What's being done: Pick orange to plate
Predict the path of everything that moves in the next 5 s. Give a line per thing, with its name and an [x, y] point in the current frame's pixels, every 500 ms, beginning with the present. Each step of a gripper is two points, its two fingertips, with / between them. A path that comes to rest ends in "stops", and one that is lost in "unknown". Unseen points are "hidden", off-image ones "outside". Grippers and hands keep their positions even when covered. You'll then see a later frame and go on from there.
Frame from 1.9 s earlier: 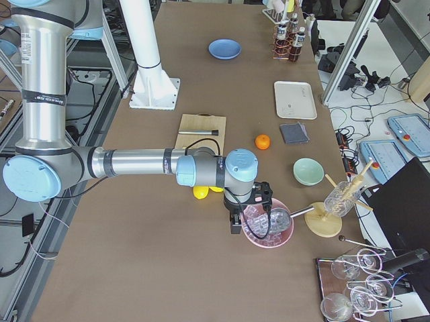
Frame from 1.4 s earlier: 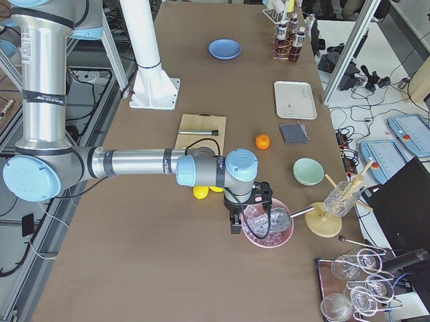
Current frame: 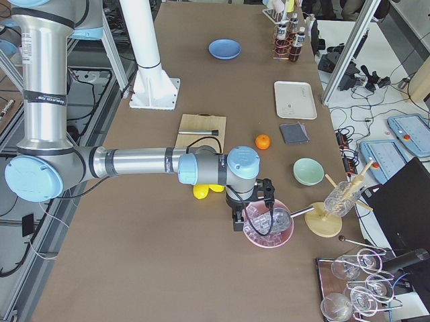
blue plate: [224, 49] [224, 49] [224, 49] [224, 49] [224, 49] [224, 49] [224, 49] [224, 49] [224, 48] [239, 44] [240, 65]
robot's left gripper: outside outside outside outside [241, 8]/[238, 11] [233, 33]/[230, 36] [231, 40]/[229, 42] [229, 43]/[228, 44] [228, 42]/[228, 42] [239, 41]/[239, 41] [246, 61]/[246, 61]
robot's right gripper: [235, 203]/[237, 226] [237, 202]/[240, 225] [244, 193]/[249, 216] [248, 174]/[256, 195] [246, 163]/[251, 184] [247, 159]/[250, 179] stops

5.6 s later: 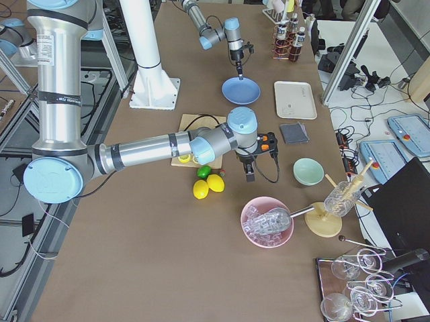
orange: [263, 142] [263, 142] [263, 142] [263, 142] [263, 142] [263, 142] [263, 142] [263, 142] [263, 141] [263, 127] [261, 112]
robot's left gripper: [240, 81]/[241, 81] [243, 80]/[243, 81] [253, 53]/[252, 57] [257, 16]/[254, 20] outside outside stops
robot's right gripper: [247, 158]/[250, 178] [248, 157]/[251, 177] [256, 144]/[258, 162] [259, 130]/[260, 145] [256, 130]/[257, 144] [258, 132]/[259, 145] [263, 131]/[265, 144] [263, 135]/[265, 149] [261, 136]/[263, 149] [262, 133]/[263, 143] [260, 108]/[260, 118]

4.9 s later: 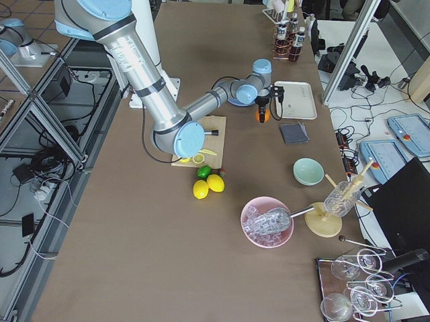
orange: [263, 115] [250, 94] [242, 92] stops
robot's right gripper: [262, 112]/[262, 122] [251, 91]/[249, 99] [241, 90]/[239, 98] [241, 90]/[239, 98] [246, 86]/[243, 96] [267, 90]/[267, 101] [279, 127]/[284, 143] [262, 182]/[272, 202] [244, 214]/[251, 238] [240, 219]/[244, 245] [244, 212]/[245, 237]

